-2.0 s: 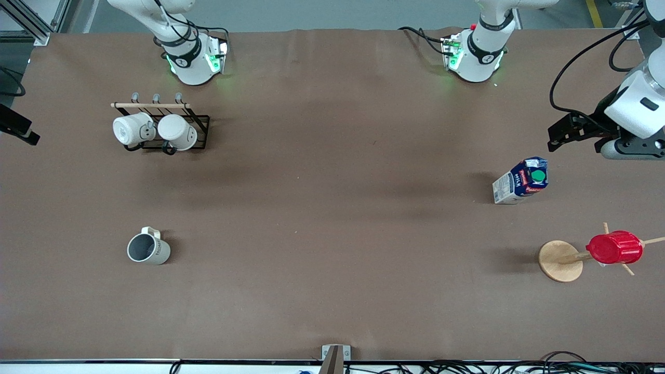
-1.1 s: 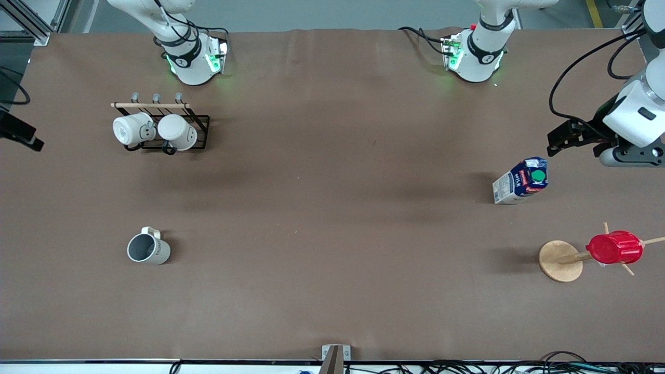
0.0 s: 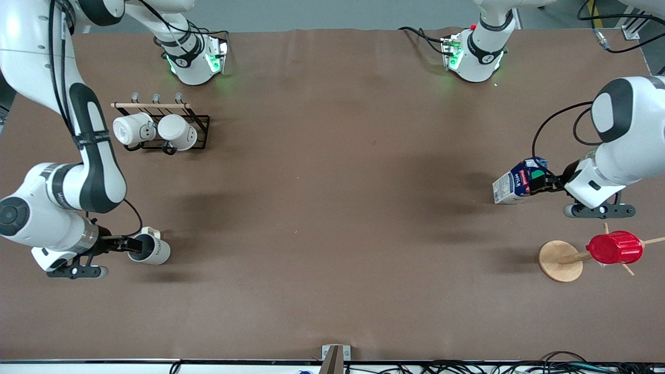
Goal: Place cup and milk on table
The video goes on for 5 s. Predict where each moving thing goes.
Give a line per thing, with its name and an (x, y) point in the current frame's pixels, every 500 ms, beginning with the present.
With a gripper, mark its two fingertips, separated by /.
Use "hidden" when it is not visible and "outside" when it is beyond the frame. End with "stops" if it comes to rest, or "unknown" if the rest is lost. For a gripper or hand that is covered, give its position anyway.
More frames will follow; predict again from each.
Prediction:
grey mug: (149, 247) (149, 247) (149, 247) (167, 247) (244, 232) (294, 216) (311, 210) stops
blue and white milk carton: (521, 181) (521, 181) (521, 181) (521, 181) (521, 182) (525, 187) (532, 197) (516, 217) (494, 232) (474, 233) (444, 230)
robot's left gripper: (533, 192)/(567, 192) (521, 188)/(552, 188) (516, 184)/(545, 184) (516, 183)/(545, 182) (517, 183)/(542, 182) (527, 185)/(541, 185) (536, 194)/(551, 194) (526, 213)/(541, 214) (500, 230)/(515, 232) (479, 231)/(494, 233) (447, 228)/(462, 230)
robot's right gripper: (107, 249)/(137, 250) (117, 252)/(145, 251) (133, 252)/(139, 252) (150, 249)/(152, 249) (228, 233)/(230, 233) (286, 210)/(287, 210) (302, 206)/(303, 207) (302, 207)/(303, 207) (299, 208)/(305, 210) (238, 206)/(268, 217) (108, 190)/(151, 199)

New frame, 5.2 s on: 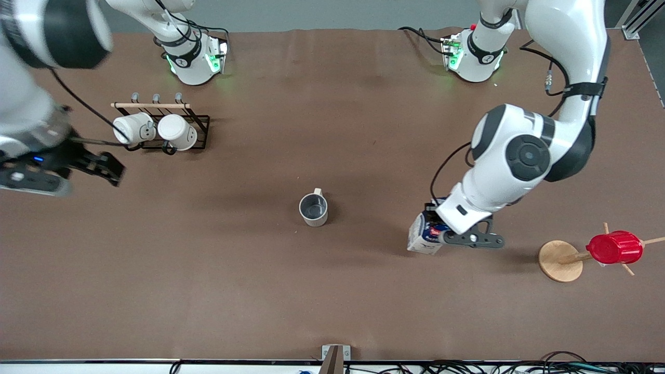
blue and white milk carton: (430, 229) (389, 223) (348, 217) (347, 213) (348, 208) stops
robot's left gripper: (432, 224)/(447, 225) (377, 213)/(391, 214) (343, 208)/(357, 209) (342, 204)/(355, 205) (343, 200)/(356, 200) (341, 198)/(355, 198) (332, 197)/(364, 197) (351, 187)/(385, 186) (437, 181)/(476, 178) (514, 160)/(556, 160) (534, 136)/(576, 139)
robot's right gripper: (69, 175)/(115, 182) (4, 148)/(54, 152) (4, 148)/(51, 153) (1, 146)/(46, 151) (2, 144)/(47, 149) outside/(40, 148) outside/(40, 148) outside/(37, 148) outside/(32, 148) stops

